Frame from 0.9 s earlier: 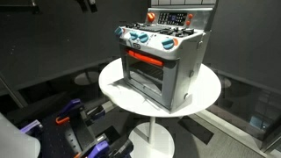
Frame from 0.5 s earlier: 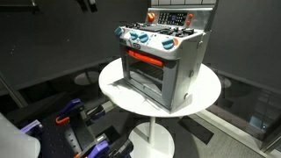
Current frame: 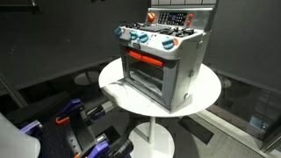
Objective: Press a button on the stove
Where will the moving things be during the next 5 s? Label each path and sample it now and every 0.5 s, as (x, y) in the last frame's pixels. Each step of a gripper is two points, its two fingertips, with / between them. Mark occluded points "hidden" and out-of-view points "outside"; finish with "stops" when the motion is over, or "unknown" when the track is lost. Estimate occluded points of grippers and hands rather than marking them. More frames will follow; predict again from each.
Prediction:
black two-finger robot gripper: (93, 2)/(103, 0) outside outside outside outside (180, 4)/(193, 4) (183, 10)/(196, 10) (186, 14)/(199, 15) (188, 16)/(202, 17) (188, 17)/(201, 19) (177, 16)/(191, 18)

